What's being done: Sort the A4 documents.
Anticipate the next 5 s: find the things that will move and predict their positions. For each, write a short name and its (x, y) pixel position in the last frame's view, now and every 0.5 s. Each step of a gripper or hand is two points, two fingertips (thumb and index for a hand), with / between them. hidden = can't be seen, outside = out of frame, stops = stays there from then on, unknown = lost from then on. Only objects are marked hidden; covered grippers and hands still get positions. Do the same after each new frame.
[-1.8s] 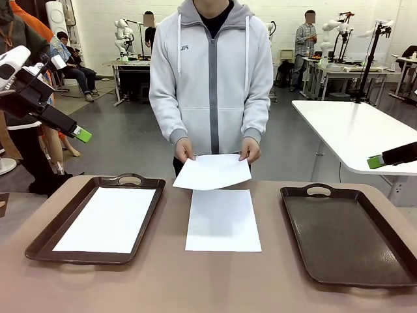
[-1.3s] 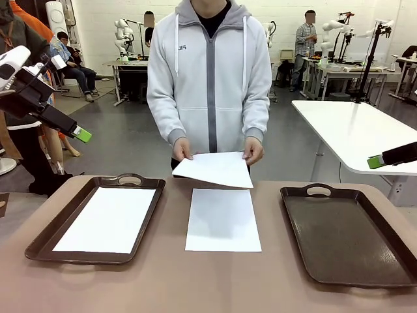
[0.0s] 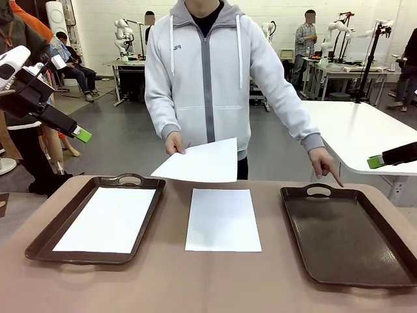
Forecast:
white A4 sheet: (201, 162) (201, 159) (203, 157) (206, 155) (206, 156) (207, 156) stops
hand on the left: (183, 153)/(177, 157) (184, 149)/(178, 154) (187, 147)/(180, 152) (189, 146)/(182, 151) stops
robot's right gripper: (393, 161)/(371, 163) (392, 162)/(371, 164) (353, 171)/(335, 163) (304, 172)/(292, 153) (274, 172)/(264, 149) (254, 167)/(247, 141) (246, 168)/(241, 141) (237, 170)/(231, 143) (232, 165)/(228, 144) (232, 156)/(231, 147) (231, 152)/(231, 151)

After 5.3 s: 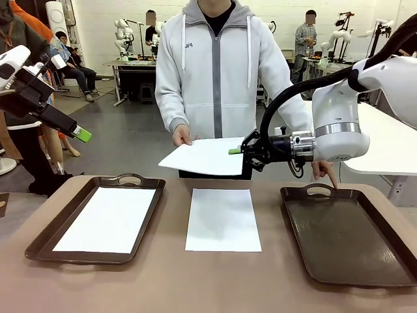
white A4 sheet: (207, 156) (208, 165) (212, 167) (218, 169) (220, 170) (220, 170) (235, 174) (273, 188) (309, 205) (323, 215) (329, 220)
hand on the left: (190, 144)/(184, 149) (189, 148)/(183, 153) (182, 159)/(177, 163) (174, 172)/(169, 174) (172, 176)/(167, 179) (174, 176)/(169, 178) stops
robot's right gripper: (230, 153)/(230, 153) (230, 153)/(230, 152) (230, 152)/(230, 152) (230, 152)/(230, 152) (230, 152)/(230, 152) (230, 152)/(230, 152) (241, 151)/(241, 151) (283, 167)/(283, 167) (321, 189)/(321, 188) (343, 203)/(343, 203) (349, 214)/(349, 214)

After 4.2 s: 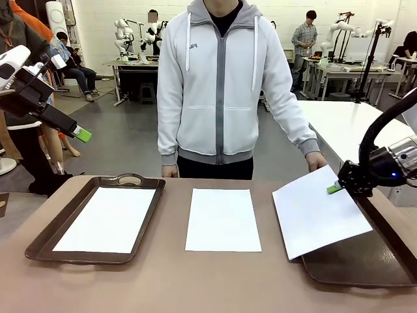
white A4 sheet: (319, 211) (325, 217) (331, 223) (338, 228) (338, 229) stops
hand on the right: (313, 178)/(334, 186) (314, 178)/(334, 186) (314, 178)/(334, 186) (315, 178)/(334, 186) (314, 178)/(334, 187) (314, 178)/(335, 188) (314, 177)/(333, 188) (297, 176)/(311, 185) (253, 176)/(257, 178) (247, 178)/(254, 180) (248, 177)/(254, 180)
robot's right gripper: (331, 193)/(331, 193) (348, 212)/(348, 212) (349, 212)/(349, 212) (351, 214)/(351, 214) (356, 217)/(347, 211) (376, 217)/(356, 206) (387, 217)/(360, 204) stops

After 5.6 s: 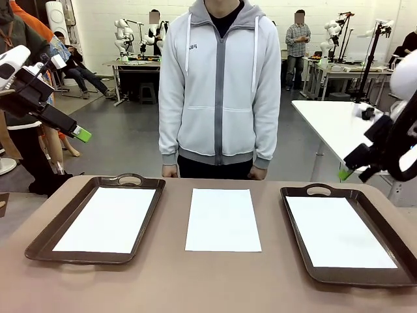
white A4 sheet: (223, 220) (223, 220) (223, 220) (223, 220) (223, 220) (223, 220) (223, 220) (223, 220) (223, 220) (223, 215) (223, 183)
hand on the left: (176, 177)/(170, 179) (175, 177)/(169, 179) (175, 177)/(169, 179) (175, 177)/(170, 179) (176, 177)/(170, 179) (177, 177)/(171, 179) (183, 181)/(176, 183) (191, 187)/(183, 188) (198, 193)/(189, 193) (198, 188)/(192, 188) (197, 166)/(191, 167)
hand on the right: (249, 177)/(255, 180) (248, 177)/(254, 180) (248, 177)/(254, 180) (248, 177)/(254, 180) (249, 177)/(255, 180) (250, 177)/(256, 180) (248, 177)/(255, 184) (246, 177)/(253, 188) (244, 177)/(251, 193) (241, 174)/(247, 188) (242, 159)/(249, 167)
robot's right gripper: (361, 177)/(342, 175) (378, 147)/(370, 147) (371, 143)/(371, 138) (371, 138)/(369, 132) (376, 138)/(373, 131) stops

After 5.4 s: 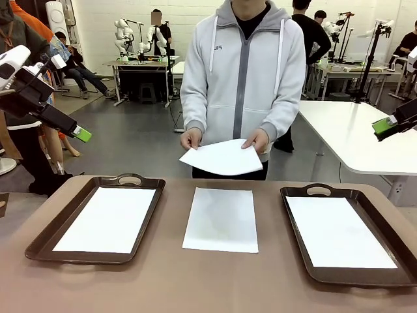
white A4 sheet: (223, 158) (238, 145) (232, 143) (228, 143) (232, 142) (223, 146) (226, 140) stops
hand on the left: (195, 149)/(191, 151) (201, 140)/(206, 147) (202, 138)/(198, 142) (179, 141)/(170, 148) (143, 147)/(126, 159) (143, 146)/(130, 158) (137, 148)/(124, 162) (136, 150)/(123, 164) (136, 151)/(122, 166) stops
hand on the right: (242, 147)/(251, 150) (250, 142)/(259, 145) (250, 142)/(259, 144) (251, 141)/(260, 144) (255, 140)/(265, 143) (248, 144)/(257, 147) (246, 138)/(255, 141) stops
robot's left gripper: (88, 138)/(77, 135) (88, 138)/(77, 135) (88, 138)/(77, 135) (88, 138)/(77, 135) (88, 138)/(77, 135) (88, 138)/(77, 135) (88, 138)/(77, 135) (104, 139)/(92, 141) (147, 133)/(137, 146) (170, 126)/(162, 146) (187, 123)/(180, 145)

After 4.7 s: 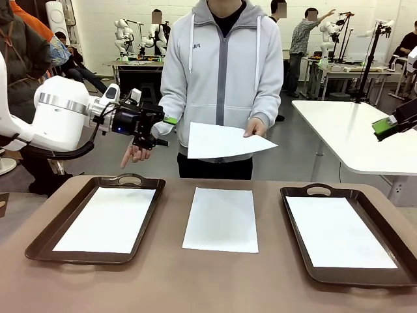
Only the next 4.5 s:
white A4 sheet: (224, 141) (227, 141) (227, 142) (227, 142) (227, 142) (226, 143) (226, 144) (226, 145) (226, 149) (226, 152)
robot's left gripper: (177, 122)/(169, 143) (193, 127)/(185, 149) (204, 123)/(198, 147) (206, 123)/(201, 148) (210, 125)/(207, 146) (205, 130)/(204, 137) (204, 132)/(203, 134) stops

